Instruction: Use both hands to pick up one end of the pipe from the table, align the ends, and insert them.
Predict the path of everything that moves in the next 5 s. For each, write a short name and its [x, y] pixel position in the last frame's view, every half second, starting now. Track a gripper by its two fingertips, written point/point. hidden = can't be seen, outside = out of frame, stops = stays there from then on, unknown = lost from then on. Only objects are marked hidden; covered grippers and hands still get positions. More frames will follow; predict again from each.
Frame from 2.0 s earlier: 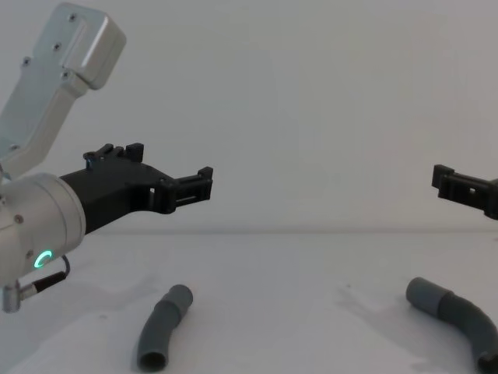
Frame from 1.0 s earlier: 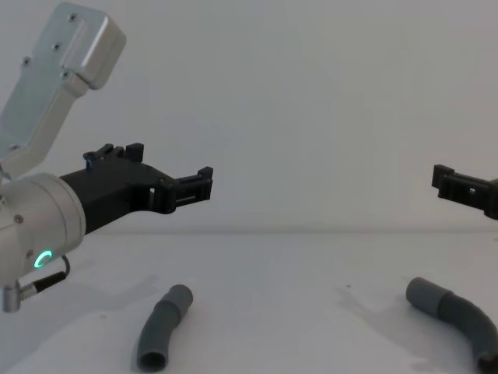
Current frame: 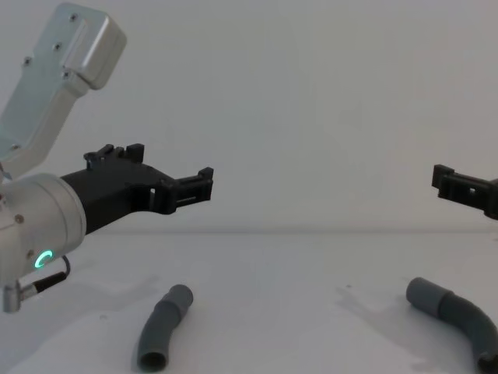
left gripper: [208, 182]/[137, 157] [227, 208]/[156, 185] [251, 257]/[172, 238] [240, 288]/[156, 271] [227, 293]/[139, 282] [220, 300]/[133, 290] [219, 309]/[135, 298] [216, 313]/[134, 302] [204, 314]/[123, 303] [200, 315]/[120, 305] [201, 317]/[123, 307]

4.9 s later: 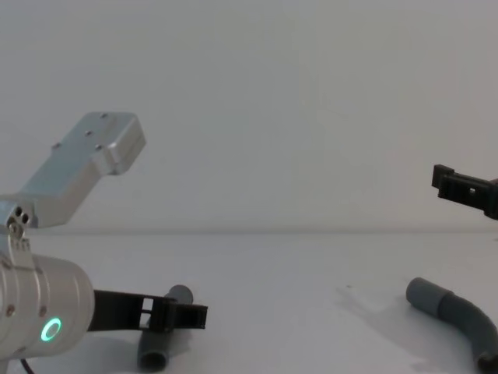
left gripper: [200, 317]/[122, 307] [204, 318]/[128, 308] [209, 319]/[134, 309] [203, 316]/[148, 308] [197, 313]/[163, 308] [193, 311]/[171, 308] stops
right gripper: [440, 178]/[496, 173] [440, 178]/[496, 173] [440, 178]/[496, 173] [440, 178]/[496, 173] [440, 178]/[496, 173] [439, 178]/[496, 173] [439, 178]/[496, 174] [430, 204]/[496, 193] [428, 247]/[496, 229] [438, 283]/[496, 264] [442, 307]/[496, 288]

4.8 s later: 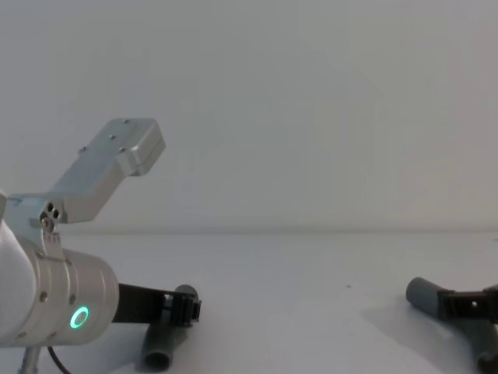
gray corrugated pipe with white connector: [170, 320] [170, 320] [170, 320] [170, 320] [170, 320] [172, 319] [177, 313] [193, 285] [211, 249] [229, 222] [239, 212]
gray corrugated pipe with open socket: [462, 316] [462, 316] [462, 316] [464, 316] [467, 316] [468, 316] [467, 307] [464, 265] [468, 219] [475, 206] [486, 216]
left gripper: [194, 311]/[172, 308] [194, 311]/[172, 308] [194, 311]/[172, 308] [194, 311]/[172, 308] [194, 311]/[172, 308] [196, 310]/[174, 307] [202, 304]/[180, 301] [218, 276]/[197, 272] [236, 242]/[216, 235] [254, 216]/[231, 205] [265, 206]/[242, 194]
right gripper: [444, 304]/[496, 285] [439, 312]/[496, 293] [435, 319]/[496, 301] [438, 322]/[492, 306] [452, 318]/[478, 308] [455, 316]/[476, 307] [455, 307]/[477, 298] [453, 265]/[476, 256] [456, 220]/[482, 210] [465, 213]/[490, 199] [479, 231]/[496, 209]

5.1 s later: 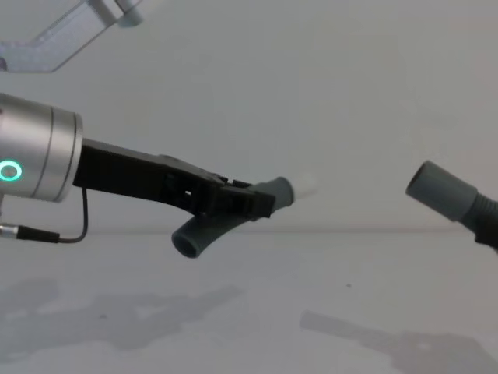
gray corrugated pipe with white connector: [240, 211] [240, 214] [235, 221] [232, 231] [240, 232] [247, 233] [247, 232] [246, 230] [244, 228] [243, 226] [250, 230]
gray corrugated pipe with open socket: [488, 220] [496, 259] [496, 256] [479, 240] [472, 230] [466, 220] [446, 220] [443, 224] [440, 229] [437, 233] [437, 233]
left gripper: [267, 205]/[244, 192] [268, 209]/[247, 196] [261, 216]/[242, 203] [258, 225]/[241, 213] [266, 226]/[249, 214] [274, 227]/[256, 216] [275, 226]/[257, 215] [273, 224]/[255, 213] [271, 222]/[254, 212] [269, 221]/[252, 210] [275, 224]/[258, 213]
right gripper: [482, 235]/[496, 212] [496, 277]/[496, 245] [488, 274]/[496, 244] [471, 255]/[478, 227] [465, 247]/[472, 217] [458, 238]/[467, 206] [434, 232]/[443, 203] [431, 237]/[439, 208] [427, 243]/[436, 213] [424, 248]/[432, 218] [423, 248]/[432, 218]

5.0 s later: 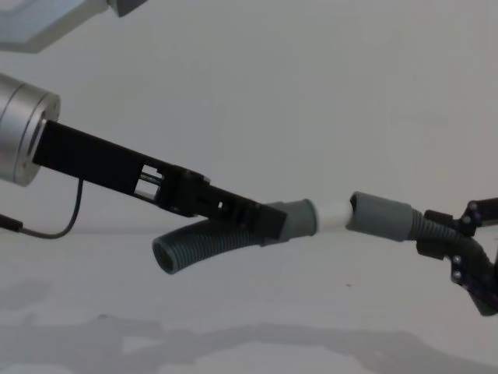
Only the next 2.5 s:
gray corrugated pipe with white connector: [250, 230] [253, 236] [257, 242] [260, 247] [263, 251] [266, 254]
left gripper: [275, 224]/[258, 213] [280, 228]/[263, 219] [285, 233]/[267, 223] [287, 236]/[270, 226] [290, 239]/[272, 229] [293, 242]/[275, 231]

